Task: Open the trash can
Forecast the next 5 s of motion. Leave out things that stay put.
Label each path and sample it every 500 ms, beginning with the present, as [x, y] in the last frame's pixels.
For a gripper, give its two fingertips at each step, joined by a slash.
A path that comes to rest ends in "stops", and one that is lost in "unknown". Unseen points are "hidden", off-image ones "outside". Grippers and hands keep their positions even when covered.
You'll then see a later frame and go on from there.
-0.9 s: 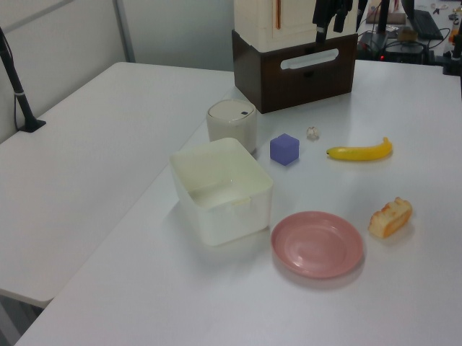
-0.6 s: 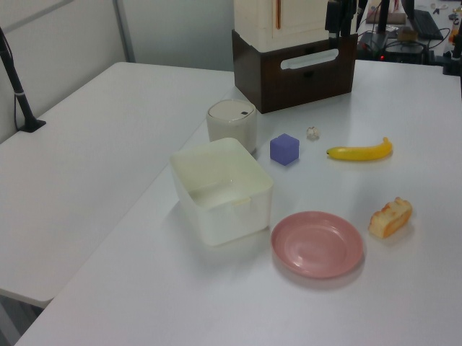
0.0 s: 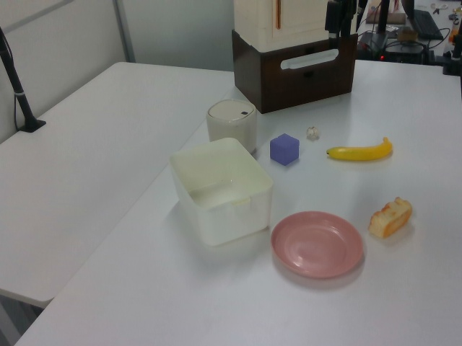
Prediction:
gripper: [339, 34]/[325, 44] [344, 37]/[332, 48] [340, 32]/[328, 43] [301, 41]/[296, 43] [271, 50]/[271, 50] [260, 82]/[260, 82] [240, 96]/[240, 96] [239, 103]/[239, 103] [241, 113]/[241, 113] [237, 103]/[237, 103] [275, 49]/[275, 49]

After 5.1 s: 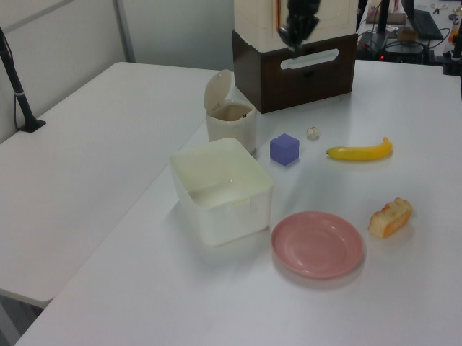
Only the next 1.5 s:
gripper: [294, 59]/[294, 59] [334, 62]/[334, 63] [338, 31]/[328, 41] [350, 24]/[337, 32]

